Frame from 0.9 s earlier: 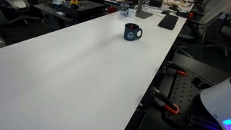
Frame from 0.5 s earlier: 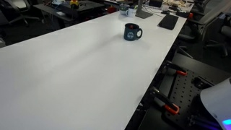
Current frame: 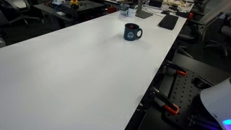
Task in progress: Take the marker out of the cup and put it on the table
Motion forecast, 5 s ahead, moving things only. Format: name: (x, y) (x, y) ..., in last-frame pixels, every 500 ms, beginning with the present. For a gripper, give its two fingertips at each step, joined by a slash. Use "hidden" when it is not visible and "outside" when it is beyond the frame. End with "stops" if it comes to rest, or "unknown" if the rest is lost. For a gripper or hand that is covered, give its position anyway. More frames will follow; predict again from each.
gripper: outside (136, 0)/outside (135, 5)/(119, 3) (135, 11)/(119, 10) (134, 14)/(120, 13) (137, 19)/(122, 19) (137, 20)/(123, 19) (135, 22)/(121, 20) (135, 24)/(122, 22) (133, 27)/(125, 26) (133, 26)/(125, 25)

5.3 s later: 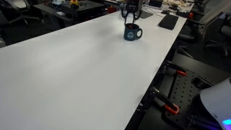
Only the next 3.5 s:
red-capped marker: (130, 31) (129, 31) (129, 30) (128, 29) (123, 21) (118, 19) (116, 32) (119, 40)
gripper: (132, 26)/(125, 25) (133, 27)/(126, 26) (131, 27)/(128, 27) (131, 27)/(128, 26) (128, 13)/(125, 13) (122, 16)/(119, 16) (122, 32)/(120, 32) (129, 43)/(128, 43)

